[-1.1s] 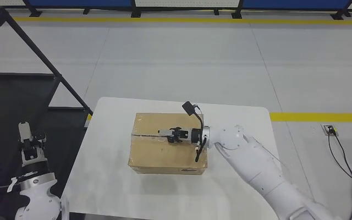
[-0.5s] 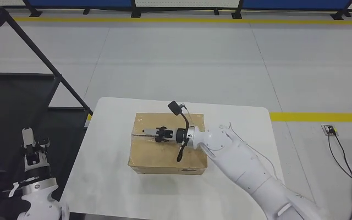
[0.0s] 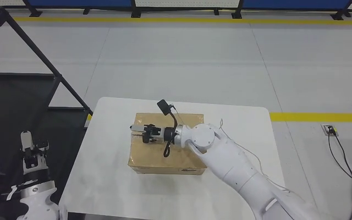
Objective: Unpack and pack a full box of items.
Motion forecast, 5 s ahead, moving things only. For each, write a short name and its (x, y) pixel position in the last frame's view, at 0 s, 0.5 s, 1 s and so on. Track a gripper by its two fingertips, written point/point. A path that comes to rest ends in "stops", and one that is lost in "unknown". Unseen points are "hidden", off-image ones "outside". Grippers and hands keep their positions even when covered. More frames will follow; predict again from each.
robot's left gripper: (37, 142)/(25, 133) (35, 145)/(21, 136) (39, 143)/(28, 134) (53, 139)/(46, 130) (55, 135)/(48, 125) (60, 132)/(55, 122) (61, 130)/(57, 120) (62, 128)/(59, 118) (65, 127)/(63, 116) (66, 126)/(65, 115) (63, 126)/(61, 115)
robot's right gripper: (131, 126)/(145, 136) (129, 124)/(142, 133) (127, 124)/(139, 133) (133, 124)/(147, 133) (150, 123)/(161, 130) (180, 124)/(185, 126) (180, 127)/(189, 131) (180, 125)/(193, 134) (197, 124)/(206, 135) (197, 127)/(205, 140) (202, 116)/(205, 127)

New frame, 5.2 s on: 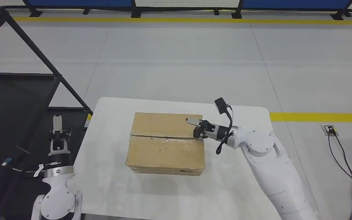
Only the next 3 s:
robot's left gripper: (61, 127)/(57, 116) (56, 128)/(51, 117) (55, 131)/(49, 120) (51, 133)/(44, 122) (54, 130)/(48, 118) (54, 120)/(50, 107) (54, 119)/(50, 106)
robot's right gripper: (187, 119)/(195, 131) (173, 122)/(185, 134) (154, 122)/(170, 132) (144, 124)/(161, 134) (161, 111)/(169, 120) (221, 103)/(213, 111) (247, 103)/(236, 112)

